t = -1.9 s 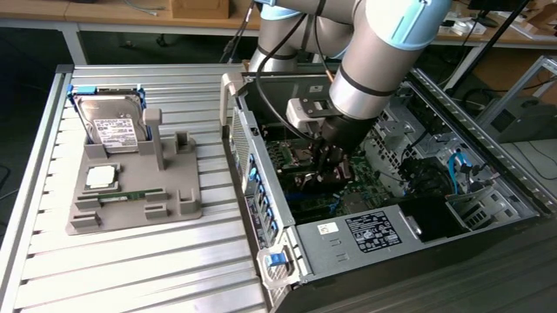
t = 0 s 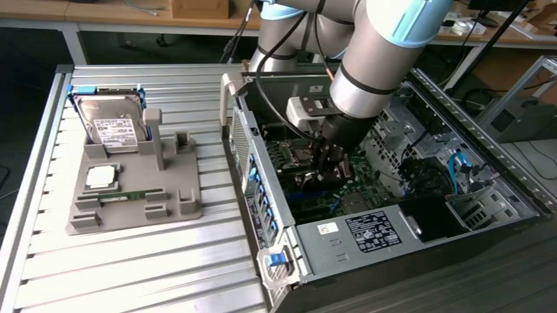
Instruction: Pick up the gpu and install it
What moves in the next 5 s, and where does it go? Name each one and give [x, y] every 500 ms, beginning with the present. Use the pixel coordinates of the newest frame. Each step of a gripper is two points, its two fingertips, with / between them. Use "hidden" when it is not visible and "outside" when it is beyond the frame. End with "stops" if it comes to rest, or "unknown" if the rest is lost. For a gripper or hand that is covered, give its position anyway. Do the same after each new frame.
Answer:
gripper: [311, 172]/[314, 180] [309, 172]/[312, 180] [308, 172]/[311, 180] [311, 172]/[314, 180] [318, 170]/[322, 178] [322, 169]/[325, 177] [323, 171]/[327, 179] [320, 171]/[324, 178] [317, 170]/[320, 178] stops

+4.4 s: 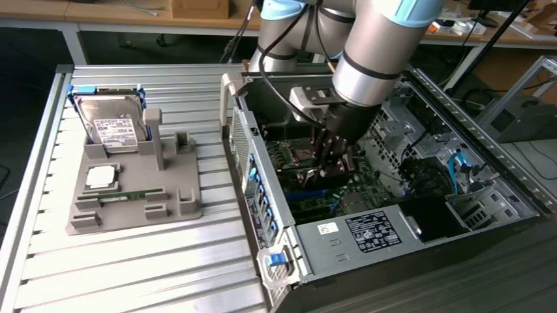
dark graphics card: [322, 171] [321, 172] [320, 173] [319, 175] [318, 176] [317, 176] [316, 176] stops

